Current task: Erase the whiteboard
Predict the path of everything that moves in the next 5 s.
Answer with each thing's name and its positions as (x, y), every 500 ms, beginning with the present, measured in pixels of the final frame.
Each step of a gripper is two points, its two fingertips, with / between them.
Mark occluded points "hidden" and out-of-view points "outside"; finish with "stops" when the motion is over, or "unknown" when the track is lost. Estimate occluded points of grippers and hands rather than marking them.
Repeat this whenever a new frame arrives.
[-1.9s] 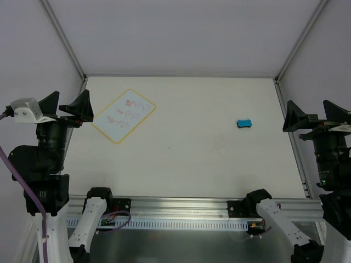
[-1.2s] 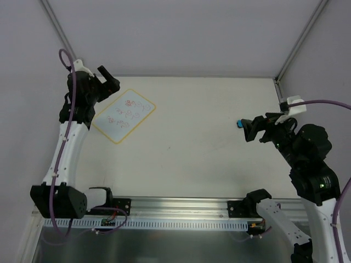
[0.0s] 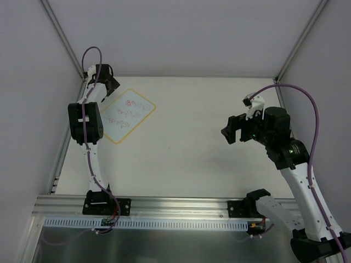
yellow-framed whiteboard: (123, 116) (123, 116) (125, 116) (133, 125) (146, 140) (150, 149) (151, 151) (151, 151) (155, 150) (161, 150) (161, 150)
robot's left gripper: (104, 97)/(114, 87) (110, 99)/(119, 90) (113, 101)/(122, 92) (123, 107)/(131, 98) (142, 120)/(150, 112) (146, 128)/(156, 118) (125, 134)/(139, 123) (113, 157)/(127, 145) (124, 150)/(134, 142) (129, 150)/(140, 141) (126, 149)/(141, 139)
robot's right gripper: (221, 130)/(239, 123) (221, 131)/(238, 123) (221, 131)/(239, 124) (223, 134)/(241, 126) (225, 140)/(243, 133) (227, 142)/(246, 139) (235, 125)/(253, 130) (230, 126)/(248, 132) (230, 126)/(248, 131) (236, 114)/(253, 121) (241, 116)/(252, 128)

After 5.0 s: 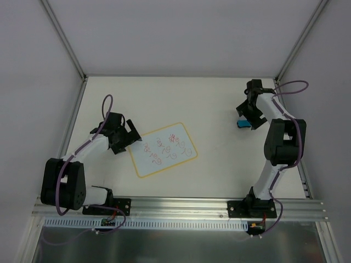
yellow-framed whiteboard: (161, 150) (161, 150) (161, 150) (161, 150) (161, 150) (161, 150) (171, 150) stops
blue eraser: (244, 124) (244, 124) (244, 123) (244, 122) (241, 123) (217, 121) (199, 129) (187, 136) (170, 139) (161, 143) (159, 145)
robot's left gripper: (125, 149)/(141, 139) (124, 149)/(140, 141) (124, 150)/(140, 141) (124, 150)/(140, 142) (124, 152)/(140, 144) (126, 151)/(140, 143) (138, 150)/(150, 144) (142, 150)/(148, 148) (138, 147)/(140, 146) stops
robot's right gripper: (241, 116)/(252, 128) (241, 119)/(247, 130) (241, 117)/(245, 126) (242, 119)/(245, 125) (242, 121)/(245, 125) (213, 118)/(219, 119) (196, 129)/(201, 127) (184, 136)/(189, 133) (167, 138)/(172, 135) (154, 142)/(160, 140) (156, 146)/(161, 144)

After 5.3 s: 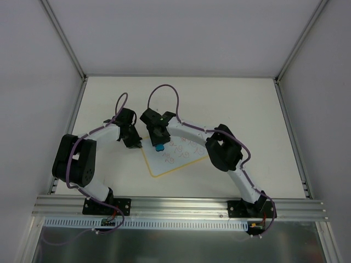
blue eraser: (159, 145) (176, 139) (166, 141) (156, 143) (171, 143) (179, 144) (175, 147) (190, 145) (185, 150) (184, 152) (190, 151)
robot's right gripper: (157, 145)/(162, 144) (181, 136)/(186, 136) (169, 139)/(174, 138) (153, 144)/(158, 142) (166, 145)/(172, 144) (184, 143)/(190, 142) (158, 152)/(163, 150) (183, 146)/(189, 146) (185, 148)/(190, 147) (164, 162)/(169, 160) (196, 148)/(201, 147)

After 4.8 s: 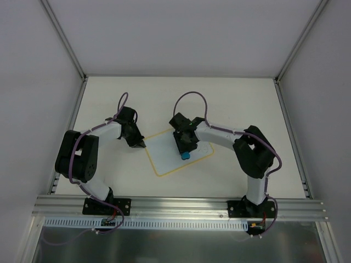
blue eraser: (184, 153) (200, 147) (172, 161) (194, 151) (199, 142) (183, 132) (195, 135) (198, 138) (194, 140) (205, 147) (199, 150)
robot's right gripper: (182, 154)/(187, 152) (198, 146)/(204, 146) (167, 162)/(172, 159) (189, 153)/(195, 151) (202, 147)/(208, 147) (180, 133)/(186, 132) (186, 133)/(192, 133) (199, 139)/(205, 139) (190, 139)/(196, 140) (206, 147)/(211, 149) (192, 150)/(198, 151)

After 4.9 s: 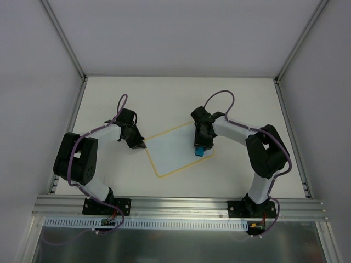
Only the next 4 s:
blue eraser: (200, 150) (194, 151) (228, 142) (247, 135) stops
robot's left gripper: (144, 147)/(145, 147) (144, 147)/(145, 146) (144, 147)/(144, 146) (141, 147)/(142, 147) (136, 143)/(145, 138) (119, 123)/(138, 116) (81, 94)/(107, 89) (50, 95)/(81, 89) (34, 96)/(67, 89)
robot's right gripper: (197, 150)/(202, 150) (189, 150)/(195, 151) (224, 141)/(229, 142) (245, 133)/(250, 135) (242, 131)/(256, 138) (258, 109)/(277, 118) (282, 91)/(307, 100) (293, 91)/(324, 98) (300, 91)/(334, 97)

